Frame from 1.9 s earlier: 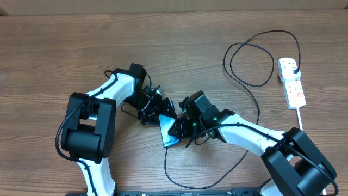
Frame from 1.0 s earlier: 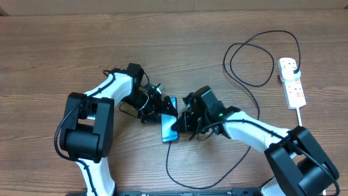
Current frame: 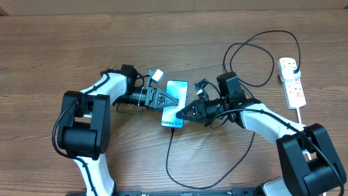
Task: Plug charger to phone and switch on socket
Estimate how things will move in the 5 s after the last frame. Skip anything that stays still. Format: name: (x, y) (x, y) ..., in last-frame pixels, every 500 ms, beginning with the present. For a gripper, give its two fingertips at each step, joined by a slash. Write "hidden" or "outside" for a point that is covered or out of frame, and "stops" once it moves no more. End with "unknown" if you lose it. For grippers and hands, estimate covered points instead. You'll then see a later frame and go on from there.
blue-screen Galaxy phone: (175, 105) (174, 108) (168, 127) (168, 131) (172, 134) (181, 141) (192, 150) (195, 151) (196, 151) (189, 142) (179, 138)
robot's left gripper: (177, 103)/(178, 102) (177, 104)/(177, 104) (171, 128)/(171, 128) (171, 129)/(171, 128) (172, 129)/(172, 129) (184, 141)/(184, 141) (200, 151)/(200, 151) (202, 152)/(202, 152) (201, 150)/(201, 150) (191, 138)/(191, 137) (183, 136)/(183, 136)
robot's right gripper: (179, 117)/(179, 117) (179, 115)/(182, 116) (202, 104)/(218, 113) (205, 102)/(222, 111) stops

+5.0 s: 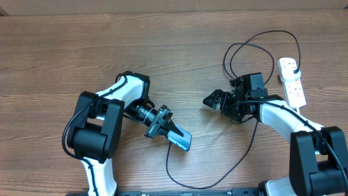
blue-screen Galaxy phone: (179, 138) (179, 137) (181, 136) (182, 133) (183, 132) (183, 132) (183, 132) (183, 128) (184, 123) (186, 119) (186, 117)
robot's left gripper: (183, 136)/(183, 136) (183, 136)/(183, 136) (184, 134)/(184, 134) (186, 131)/(186, 131) (186, 131)/(186, 130) (186, 130)/(186, 130) (186, 130)/(186, 130) (187, 127)/(187, 127) (187, 117)/(187, 117) stops

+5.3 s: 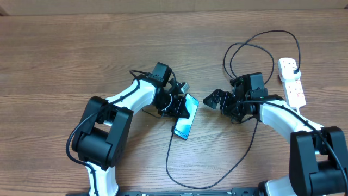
blue-screen Galaxy phone: (186, 117) (186, 116) (186, 115) (186, 115) (181, 111) (176, 108) (174, 107) (160, 102) (150, 98) stops
robot's left gripper: (188, 116)/(188, 116) (188, 115)/(188, 115) (188, 114)/(188, 114) (188, 114)/(188, 114) (181, 110)/(182, 110) (177, 107)/(177, 107) (177, 107)/(177, 107) (167, 102)/(167, 102) (149, 97)/(149, 97) stops
robot's right gripper: (206, 102)/(223, 111) (206, 101)/(223, 110) (216, 103)/(216, 103) (209, 106)/(210, 106) (187, 111)/(195, 114) (179, 103)/(196, 111) (179, 113)/(189, 116) (183, 119)/(195, 123) (170, 127)/(183, 128) (163, 134)/(175, 134) (167, 135)/(175, 135)

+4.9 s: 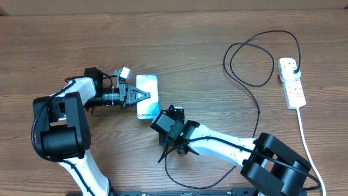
black charger cable plug: (169, 129) (171, 130) (169, 132) (156, 137) (149, 137) (151, 132) (150, 131) (150, 129) (152, 124) stops
robot's right gripper: (165, 135)/(175, 135) (172, 138)/(175, 138) (173, 141)/(173, 141) (156, 143)/(156, 143) (156, 143)/(156, 143) (153, 139)/(153, 139) (153, 139)/(153, 139) (152, 137)/(152, 137) (154, 132)/(154, 132) (155, 129)/(155, 129) (152, 132)/(152, 132)

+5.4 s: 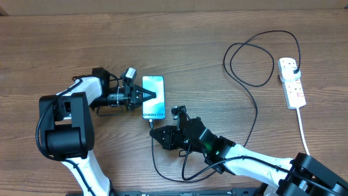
blue-screen Galaxy phone: (153, 97) (154, 97) (152, 96) (151, 96) (151, 96) (150, 95) (150, 94) stops
robot's right gripper: (152, 132)/(152, 132) (153, 131)/(153, 131) (152, 133)/(152, 133) (153, 131)/(153, 131) (154, 129)/(154, 129) (154, 128)/(154, 128) (155, 126)/(155, 126) (155, 125)/(155, 125) (154, 122)/(154, 122) stops

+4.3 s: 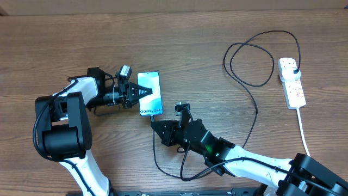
blue-screen Galaxy phone: (150, 94) (149, 93) (148, 92) (148, 91) (148, 90) (147, 89) (149, 91) (152, 95) (153, 97) (156, 98) (157, 97)
black charger cable plug: (152, 118) (151, 117) (150, 117) (151, 116) (150, 115) (150, 114) (152, 117) (154, 120) (155, 122) (157, 123) (158, 123)
robot's left gripper: (152, 92)/(152, 92) (152, 92)/(152, 92) (150, 90)/(150, 90) (150, 90)/(150, 90) (149, 88)/(149, 88) (149, 87)/(149, 87) (149, 86)/(149, 86) (153, 93)/(153, 93) (155, 94)/(155, 94) (160, 96)/(160, 96) (160, 95)/(160, 95)
robot's right gripper: (155, 123)/(155, 123) (154, 123)/(154, 123) (152, 121)/(152, 121) (153, 120)/(153, 120) (152, 118)/(152, 118) (152, 118)/(152, 118) (152, 117)/(152, 117) (149, 105)/(170, 103) (171, 96)/(182, 100) (163, 108)/(169, 109) (163, 110)/(164, 110)

